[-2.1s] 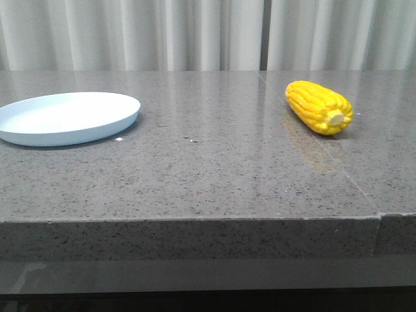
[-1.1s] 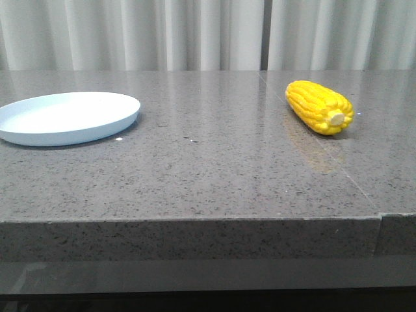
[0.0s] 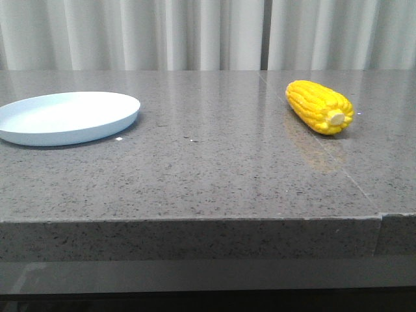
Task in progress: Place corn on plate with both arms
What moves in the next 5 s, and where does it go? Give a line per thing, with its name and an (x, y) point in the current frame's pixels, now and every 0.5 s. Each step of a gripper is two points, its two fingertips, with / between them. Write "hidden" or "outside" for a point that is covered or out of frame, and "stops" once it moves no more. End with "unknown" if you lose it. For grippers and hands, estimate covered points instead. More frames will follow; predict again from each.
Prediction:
light blue plate: (66, 118) (66, 118) (66, 118) (66, 118) (66, 118) (66, 118) (66, 118) (82, 103) (133, 39) (180, 93) (182, 119)
robot's left gripper: outside outside outside outside outside outside/(5, 96) outside/(6, 115) (9, 84)/(11, 84) (66, 19)/(67, 19) (119, 80)/(120, 80) (99, 77)/(119, 73)

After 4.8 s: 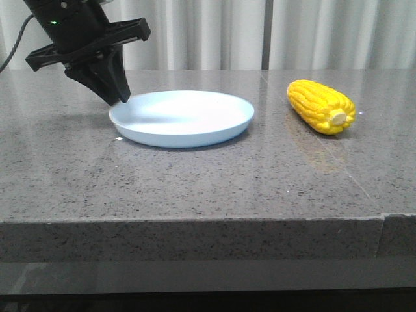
yellow corn cob: (320, 107) (320, 107) (320, 107) (320, 107) (320, 107) (320, 107) (320, 107) (320, 107) (321, 107) (319, 100) (264, 74)
robot's left gripper: (117, 92)/(124, 90) (26, 25)/(51, 24) outside outside outside outside stops
robot's right gripper: outside outside outside outside outside outside outside (336, 51)/(379, 62) (290, 94)/(326, 104) (292, 99)/(318, 107) (255, 45)/(283, 56)

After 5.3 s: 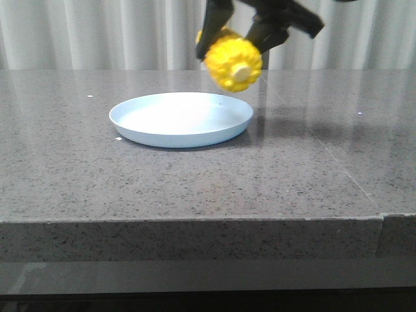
yellow corn cob: (229, 58) (211, 87) (199, 105) (197, 107) stops
robot's right gripper: (203, 50)/(233, 62) (182, 92)/(210, 102) (175, 90)/(213, 106) (217, 12)/(251, 31) outside outside outside outside outside stops

